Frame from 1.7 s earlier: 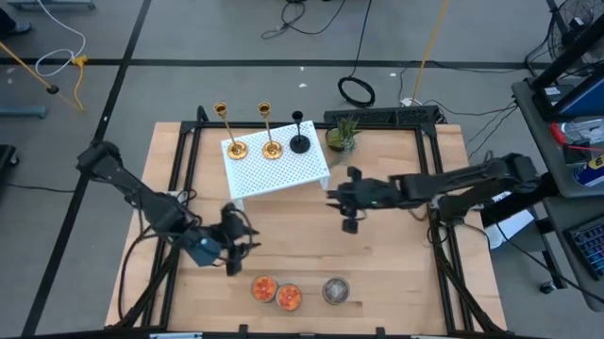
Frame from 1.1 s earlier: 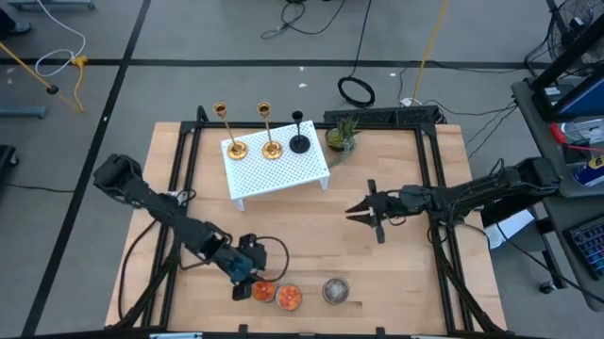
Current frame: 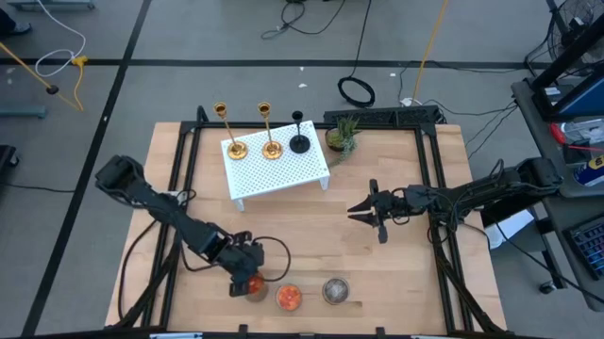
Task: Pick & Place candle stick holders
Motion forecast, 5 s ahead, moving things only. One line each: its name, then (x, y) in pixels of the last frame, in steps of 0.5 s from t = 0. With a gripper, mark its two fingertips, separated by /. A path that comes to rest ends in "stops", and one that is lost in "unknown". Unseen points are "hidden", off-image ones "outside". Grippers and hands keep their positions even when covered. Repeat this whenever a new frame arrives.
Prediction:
glass jar with orange candle: (255, 286) (252, 234) (250, 191) (249, 173) (250, 174) (251, 175) (248, 177) (245, 180) (243, 181) (243, 177) (244, 176)
robot's left gripper: (257, 269)/(257, 270) (261, 231)/(261, 231) (247, 168)/(247, 169) (245, 160)/(245, 160) (245, 160)/(245, 160) (245, 161)/(245, 161) (245, 161)/(245, 161) (244, 166)/(244, 166) (236, 168)/(236, 168) (236, 163)/(236, 163) (237, 160)/(237, 160)

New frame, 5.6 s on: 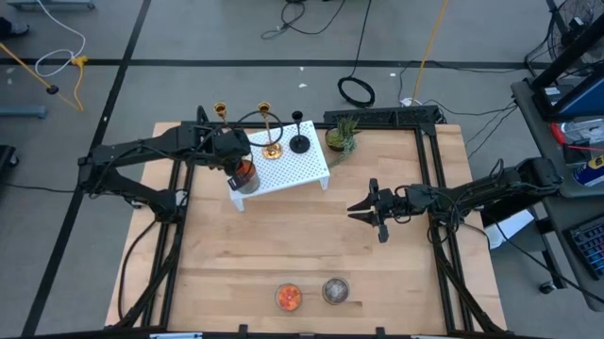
glass jar with orange candle: (289, 297) (289, 297) (289, 297) (289, 297) (289, 297) (289, 297) (289, 299) (288, 295) (288, 290) (291, 266) (294, 220)
robot's left gripper: (239, 158)/(241, 161) (237, 152)/(239, 156) (238, 162)/(240, 166) (271, 227)/(271, 232) (290, 259)/(290, 264) (295, 281)/(294, 286) (291, 281)/(290, 285) (289, 277)/(288, 282) (291, 275)/(290, 276) (295, 262)/(294, 263) (295, 200)/(295, 201)

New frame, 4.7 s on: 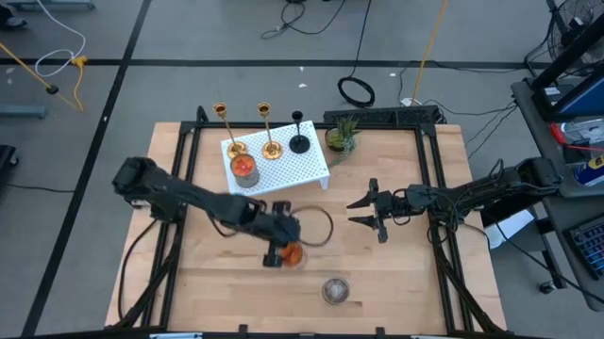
glass jar with orange candle: (293, 255) (295, 196) (288, 172) (285, 163) (277, 166) stops
silver glass candle jar: (336, 290) (336, 290) (336, 290) (336, 290) (336, 290) (336, 290) (336, 290) (336, 290) (336, 290) (340, 289) (363, 283)
robot's left gripper: (294, 240)/(294, 240) (293, 182)/(293, 182) (283, 157)/(283, 157) (279, 148)/(280, 149) (277, 146)/(279, 148) (278, 152)/(279, 154) (273, 187)/(274, 189) (272, 220)/(273, 223) (274, 230)/(274, 233) stops
robot's right gripper: (348, 217)/(346, 207) (348, 217)/(346, 207) (348, 217)/(346, 207) (348, 217)/(346, 207) (347, 212)/(346, 202) (335, 202)/(336, 192) (328, 234)/(326, 224) (336, 263)/(332, 253) (334, 280)/(329, 271) (335, 278)/(332, 272) (348, 267)/(347, 264)

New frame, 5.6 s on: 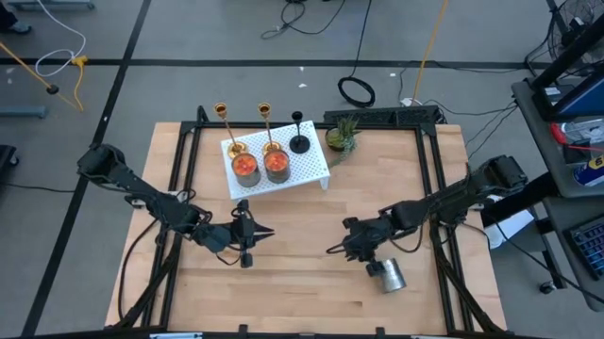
silver glass candle jar: (390, 276) (414, 267) (424, 264) (431, 262) (431, 263) (426, 266) (420, 267) (413, 268) (409, 269) stops
robot's left gripper: (274, 231)/(274, 233) (274, 231)/(274, 234) (274, 231)/(274, 233) (279, 224)/(280, 226) (280, 225)/(280, 227) (282, 217)/(282, 220) (283, 212)/(284, 215) stops
robot's right gripper: (347, 261)/(345, 258) (389, 236)/(392, 227) (412, 243)/(417, 235) (422, 253)/(427, 244) (437, 266)/(445, 259) (428, 265)/(435, 258) (416, 260)/(423, 253) (411, 260)/(418, 254) (410, 262)/(416, 256) (407, 265)/(416, 257) (400, 270)/(411, 259)

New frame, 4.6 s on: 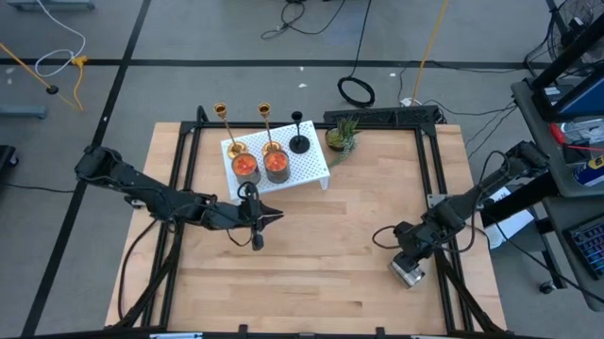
silver glass candle jar: (407, 270) (404, 270) (404, 272) (404, 274) (405, 274) (404, 270) (394, 255) (382, 233) (378, 226) (377, 226) (364, 218)
robot's right gripper: (406, 266)/(415, 257) (396, 270)/(406, 258) (393, 275)/(401, 258) (392, 284)/(401, 265) (392, 284)/(400, 264) (391, 281)/(398, 263) (380, 267)/(386, 250) (365, 238)/(371, 219) (363, 233)/(370, 214) (363, 233)/(369, 215) (350, 224)/(356, 206)

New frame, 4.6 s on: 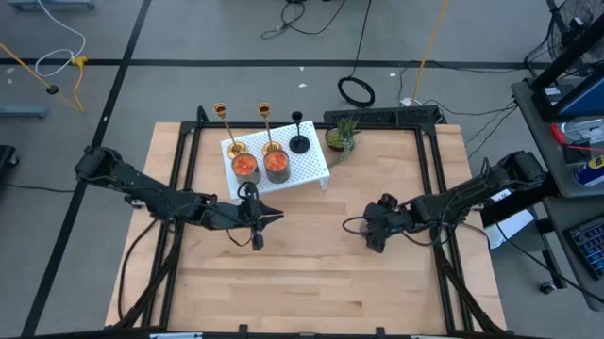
silver glass candle jar: (377, 226) (361, 217) (346, 193) (332, 172) (324, 166) (319, 162) (316, 162) (312, 159) stops
robot's right gripper: (361, 233)/(368, 215) (346, 220)/(352, 202) (331, 199)/(337, 179) (320, 176)/(328, 156) (310, 164)/(318, 144) (304, 165)/(312, 146) (303, 165)/(310, 145) (301, 164)/(306, 143) stops

